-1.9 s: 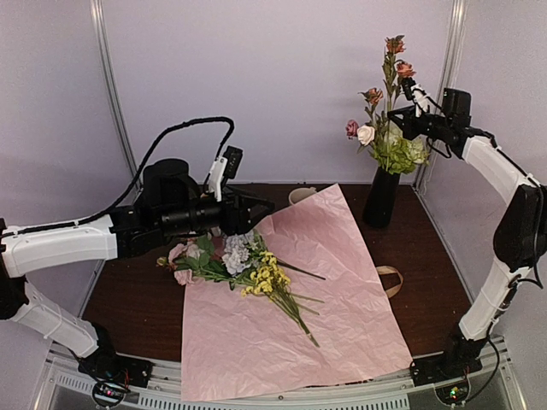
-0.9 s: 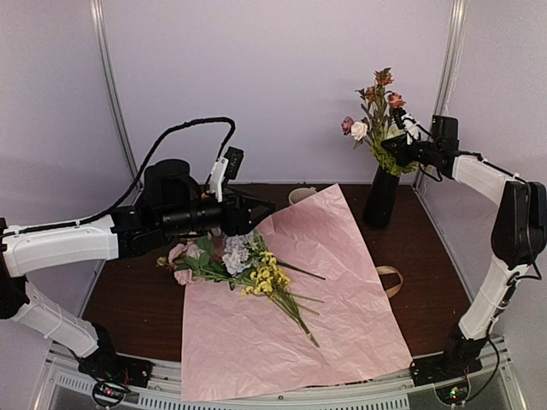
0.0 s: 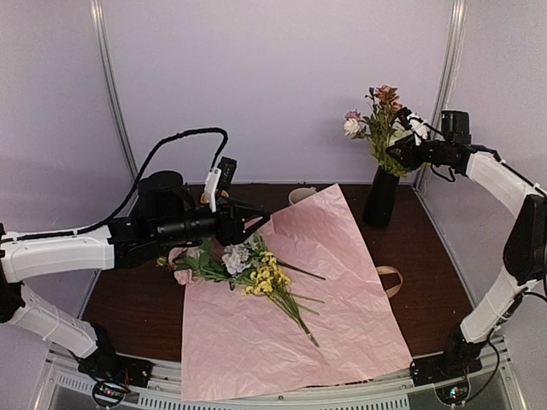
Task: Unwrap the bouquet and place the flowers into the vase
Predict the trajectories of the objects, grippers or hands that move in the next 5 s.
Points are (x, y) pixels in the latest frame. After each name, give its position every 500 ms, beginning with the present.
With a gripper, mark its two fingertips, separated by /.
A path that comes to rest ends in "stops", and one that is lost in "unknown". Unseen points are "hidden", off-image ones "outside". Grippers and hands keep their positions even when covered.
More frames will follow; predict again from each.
yellow flower bunch: (278, 294) (278, 294) (278, 294) (278, 294) (278, 294) (278, 294) (283, 294) (284, 299) (273, 315) (263, 332) (261, 335)
robot's left gripper: (258, 209)/(270, 216) (246, 214)/(258, 221) (230, 251)/(243, 256) (210, 258)/(225, 259) (192, 255)/(209, 254) (193, 258)/(210, 258) (191, 255)/(208, 254) (191, 255)/(207, 254) (187, 250)/(204, 250) stops
robot's right gripper: (387, 150)/(396, 144) (404, 169)/(414, 158) (360, 270)/(360, 257) (304, 284)/(306, 276) (298, 298)/(299, 290) (296, 305)/(298, 293) (282, 301)/(285, 293) (277, 294)/(278, 292) (260, 325)/(260, 318) (285, 292)/(286, 286) (290, 297)/(291, 293)

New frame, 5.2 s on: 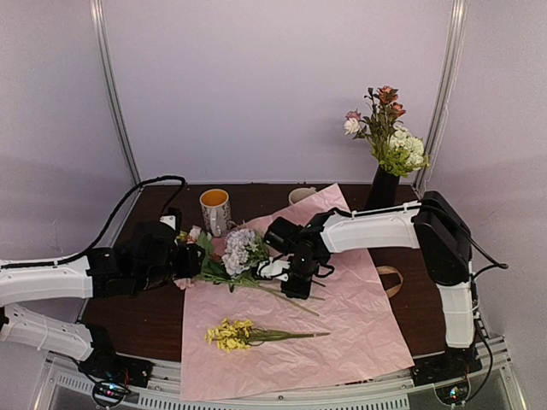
pink rose stem: (229, 277) (227, 235) (227, 196) (233, 170) (240, 143) (267, 154) (277, 158) (281, 160) (325, 132) (415, 79) (417, 87)
robot's left gripper: (187, 252)/(204, 252) (184, 228)/(201, 230) (204, 207)/(220, 211) (238, 176)/(251, 177) (261, 168)/(262, 168) (284, 191)/(285, 191) (295, 191)/(296, 192) (298, 194)/(298, 195) (289, 198)/(300, 201) stops
robot's right gripper: (290, 295)/(291, 293) (280, 262)/(281, 261) (287, 240)/(287, 239) (284, 237)/(284, 237) (287, 233)/(289, 227) (290, 156)/(293, 150) (280, 165)/(283, 161) (279, 165)/(282, 162) (297, 147)/(297, 146) (411, 78)/(412, 78) (414, 88)/(415, 88)

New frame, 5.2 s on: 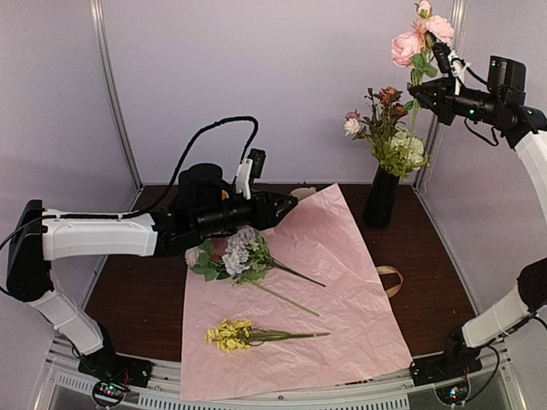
pink rose stem: (417, 90) (408, 92) (405, 94) (401, 105) (395, 125) (392, 139) (390, 144) (388, 147) stops
robot's left gripper: (286, 199)/(297, 202) (285, 202)/(296, 204) (287, 197)/(299, 199) (290, 199)/(301, 200) (290, 199)/(301, 200) (289, 199)/(301, 201) (289, 201)/(301, 203) (289, 205)/(300, 206) (288, 205)/(300, 207) (286, 208)/(297, 210) (270, 209)/(283, 213)
robot's right gripper: (411, 90)/(412, 89) (399, 92)/(400, 91) (400, 84)/(401, 83) (396, 99)/(397, 98) (388, 121)/(389, 121) (387, 134)/(387, 133) (384, 146)/(385, 145) (383, 150)/(384, 149) (383, 154)/(384, 152) (387, 151)/(394, 143) (398, 169)/(410, 153)

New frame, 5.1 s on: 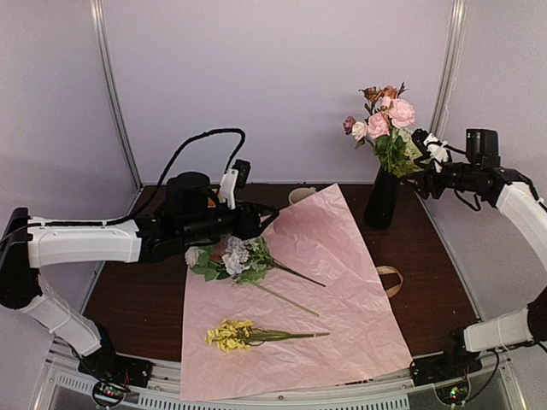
pale pink peony stem: (239, 272) (239, 272) (239, 272) (239, 272) (239, 272) (238, 275) (232, 274) (224, 245) (224, 177) (238, 129) (241, 127)
robot's left gripper: (265, 208)/(278, 212) (230, 225)/(244, 229) (191, 243)/(206, 241) (184, 243)/(199, 241) (185, 247)/(201, 245) (185, 247)/(201, 245) (185, 247)/(201, 245) (182, 229)/(198, 226) (202, 205)/(215, 207) (244, 171)/(257, 172) (262, 160)/(267, 159)
robot's right gripper: (401, 179)/(414, 162) (367, 252)/(369, 235) (302, 295)/(301, 283) (281, 300)/(283, 288) (280, 299)/(281, 293) (277, 298)/(279, 292) (274, 296)/(275, 295) (264, 274)/(264, 273) (267, 206)/(268, 205) (268, 182)/(268, 182) (270, 186)/(270, 185)

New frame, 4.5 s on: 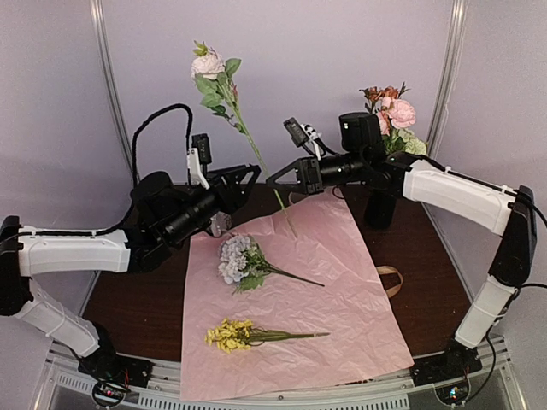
pale pink peony stem: (238, 126) (242, 126) (252, 120) (271, 140) (272, 144) (273, 148) (283, 140) (348, 102) (405, 92) (414, 101) (411, 103)
robot's left gripper: (247, 169)/(259, 169) (262, 160)/(267, 159) (269, 161)/(269, 161) (279, 191)/(279, 191) (280, 200)/(281, 200) (282, 201)/(282, 201) (279, 200)/(286, 204) (286, 209)/(294, 212) stops
robot's right gripper: (268, 183)/(268, 183) (271, 186)/(271, 186) (272, 192)/(273, 190) (280, 162)/(282, 157) (275, 163)/(280, 160) (277, 162)/(281, 160) (279, 154)/(280, 154) (343, 99)/(344, 99) (410, 108)/(410, 107) (412, 130)/(413, 128) (405, 115)/(406, 113)

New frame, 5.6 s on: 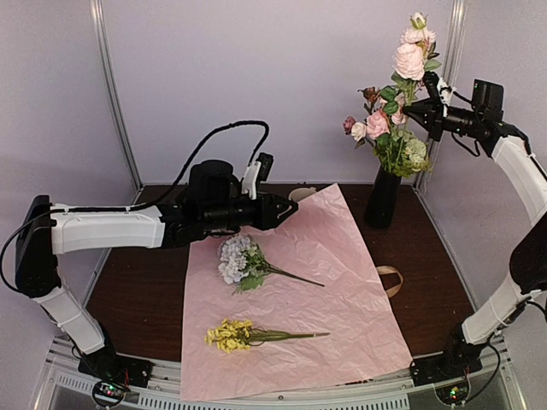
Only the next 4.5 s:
pale pink peony stem: (407, 104) (407, 118) (406, 127) (405, 134) (403, 138) (400, 141) (396, 146) (393, 151) stops
robot's left gripper: (290, 206)/(298, 208) (291, 204)/(299, 206) (293, 205)/(301, 206) (294, 206)/(302, 207) (295, 207)/(303, 209) (294, 211)/(302, 213) (294, 212)/(302, 213) (293, 214)/(301, 216) (293, 216)/(301, 218) (282, 217)/(291, 220)
robot's right gripper: (404, 109)/(404, 108) (404, 131)/(405, 130) (404, 137)/(404, 135) (403, 143)/(403, 143) (401, 153)/(406, 146) (405, 143)/(408, 139) (404, 146)/(404, 146) (400, 158)/(400, 158) (397, 170)/(398, 169) (408, 186)/(414, 178)

